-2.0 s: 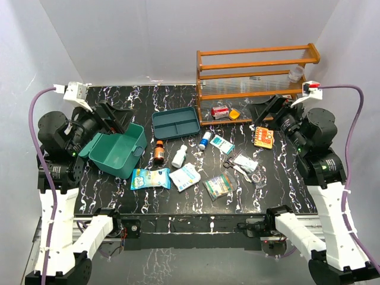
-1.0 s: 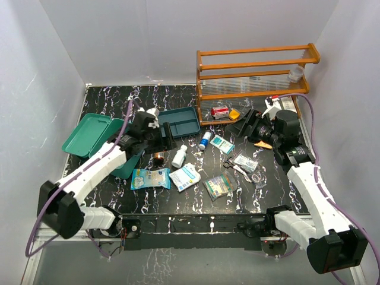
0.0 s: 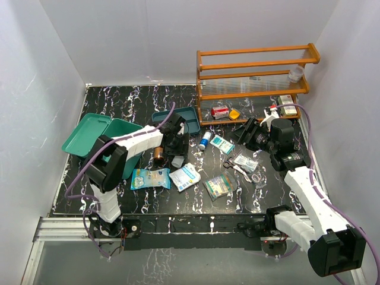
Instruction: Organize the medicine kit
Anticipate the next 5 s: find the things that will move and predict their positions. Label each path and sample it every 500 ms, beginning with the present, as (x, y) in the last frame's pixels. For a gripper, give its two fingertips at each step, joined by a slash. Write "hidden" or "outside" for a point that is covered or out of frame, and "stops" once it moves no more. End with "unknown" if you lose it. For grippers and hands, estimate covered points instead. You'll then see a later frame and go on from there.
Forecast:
white plastic bottle: (179, 157) (177, 152) (166, 137) (131, 140) (123, 142) (128, 142) (130, 141) stops
robot's left gripper: (177, 157)/(187, 157) (177, 158)/(185, 159) (169, 129)/(177, 129) (124, 141)/(130, 135) (116, 144)/(120, 137) (125, 144)/(129, 137) (129, 147)/(134, 137) (128, 144)/(134, 134) (125, 140)/(130, 134) (125, 136)/(130, 131) (129, 137)/(133, 133)
robot's right gripper: (228, 134)/(236, 138) (228, 135)/(236, 139) (228, 135)/(235, 139) (225, 135)/(233, 139) (220, 141)/(227, 145) (215, 144)/(223, 148) (212, 140)/(219, 143) (207, 140)/(215, 142) (204, 142)/(212, 144) (201, 143)/(209, 145) (197, 145)/(204, 147)

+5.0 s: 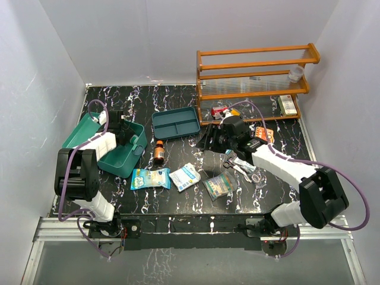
brown bottle with orange cap: (159, 153) (159, 153) (159, 153) (159, 153) (159, 152) (160, 130) (153, 130) (151, 130) (131, 133) (120, 143) (122, 150)
robot's left gripper: (129, 137)/(132, 133) (121, 134)/(130, 125) (117, 130)/(131, 120) (119, 130)/(133, 120) (127, 131)/(141, 121) (140, 127)/(152, 118) (150, 128)/(156, 120) (151, 130)/(154, 126) (128, 130)/(133, 125) (116, 145)/(120, 138) (120, 151)/(124, 144)
robot's right gripper: (197, 145)/(205, 147) (186, 145)/(195, 146) (162, 154)/(173, 154) (154, 156)/(164, 155) (158, 156)/(163, 156) (161, 137)/(166, 136) (154, 136)/(159, 133) (151, 138)/(158, 134) (163, 133)/(176, 128) (169, 135)/(182, 131) (169, 138)/(182, 134)

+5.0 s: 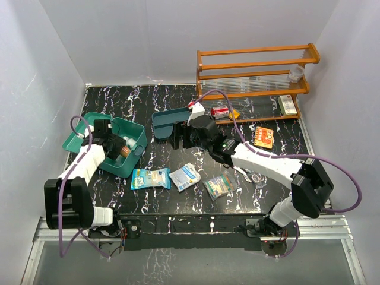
brown bottle with orange cap: (122, 150) (124, 148) (125, 147) (125, 147) (125, 147) (126, 147) (127, 145) stops
robot's left gripper: (120, 151)/(123, 144) (123, 155)/(129, 143) (127, 154)/(131, 145) (120, 150)/(126, 139) (117, 149)/(124, 141) (125, 151)/(130, 145) (128, 148)/(131, 143) (119, 142)/(127, 132) (114, 129)/(124, 120) (116, 117)/(127, 109) (114, 113)/(126, 106)
robot's right gripper: (169, 138)/(182, 134) (170, 139)/(183, 135) (170, 139)/(184, 135) (169, 140)/(183, 135) (169, 139)/(183, 136) (169, 139)/(183, 136) (170, 140)/(183, 136) (169, 140)/(182, 137) (161, 157)/(172, 150) (151, 175)/(159, 166) (155, 175)/(160, 170)

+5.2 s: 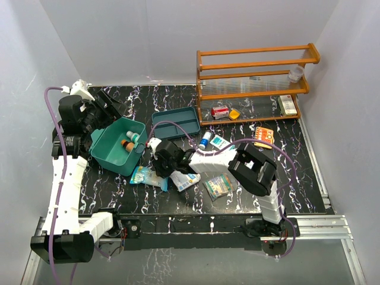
light blue cotton swab packet: (150, 178) (163, 167) (169, 146) (155, 138) (151, 138) (152, 136) (135, 127) (121, 139) (121, 149) (117, 153) (113, 154)
white and blue gauze packet: (185, 177) (192, 178) (197, 178) stops
clear bag of bandages: (220, 185) (223, 187) (228, 189) stops
robot's left gripper: (114, 113)/(126, 106) (119, 114)/(130, 106) (136, 121)/(146, 113) (146, 128)/(153, 123) (150, 134)/(153, 131) (150, 134)/(151, 133) (130, 126)/(132, 125) (113, 134)/(116, 134) (122, 151)/(126, 150) (112, 155)/(123, 152) (102, 150)/(117, 146)
robot's right gripper: (157, 173)/(158, 172) (172, 168)/(172, 168) (184, 145)/(184, 145) (165, 137)/(165, 137) (162, 137)/(162, 137) (163, 138)/(168, 132) (170, 139)/(178, 132) (166, 145)/(174, 139) (161, 145)/(169, 139) stops

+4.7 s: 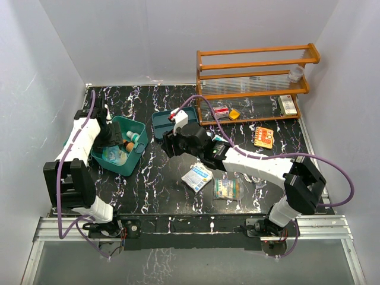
green medicine box with hinged lid: (109, 142) (109, 142) (109, 142) (108, 142) (108, 142) (108, 142) (108, 142) (116, 146) (125, 147) stops
white plastic bottle: (135, 138) (135, 138) (135, 138) (135, 138) (135, 138) (135, 138) (135, 138) (142, 143) (151, 149) stops
brown bottle with orange cap: (129, 145) (129, 145) (129, 145) (129, 145) (129, 145) (129, 145) (129, 145) (137, 150) (144, 156) stops
light blue cotton swab packet: (115, 154) (112, 154) (114, 155) (115, 155) (115, 154) (115, 155) (115, 155) (123, 159) (127, 163) stops
robot's left gripper: (106, 153)/(120, 149) (99, 148)/(115, 143) (105, 153)/(114, 149) (112, 157)/(117, 154) (115, 160)/(120, 156) (115, 147)/(123, 142) (132, 139)/(142, 135) (146, 146)/(152, 145) (150, 160)/(159, 161) (147, 144)/(163, 147) (149, 125)/(166, 128)
robot's right gripper: (162, 145)/(170, 140) (162, 145)/(170, 140) (164, 147)/(171, 142) (165, 146)/(173, 142) (167, 145)/(175, 141) (169, 144)/(177, 139) (172, 143)/(180, 139) (172, 143)/(180, 139) (178, 147)/(186, 144) (187, 145)/(196, 143) (202, 169)/(210, 168)

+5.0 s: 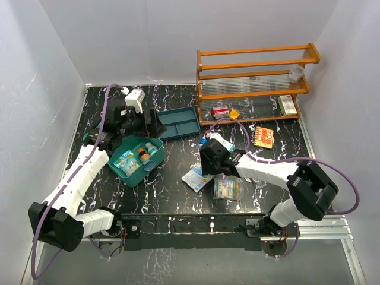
white and blue gauze packet: (197, 178) (195, 175) (193, 167) (181, 149) (168, 132) (164, 129) (148, 136) (132, 147) (131, 155) (130, 160) (129, 162)
robot's left gripper: (149, 125)/(166, 128) (153, 126)/(169, 128) (161, 131)/(174, 133) (165, 135)/(176, 137) (166, 131)/(169, 133) (162, 130)/(163, 130) (137, 138)/(137, 138) (131, 148)/(131, 148) (129, 153)/(129, 153) (130, 157)/(131, 156) (121, 161)/(126, 156)
robot's right gripper: (203, 170)/(210, 169) (203, 173)/(208, 173) (200, 163)/(200, 163) (187, 127)/(187, 127) (178, 124)/(178, 124) (177, 121)/(183, 116) (185, 123)/(195, 119) (184, 132)/(194, 130) (182, 143)/(191, 141) stops

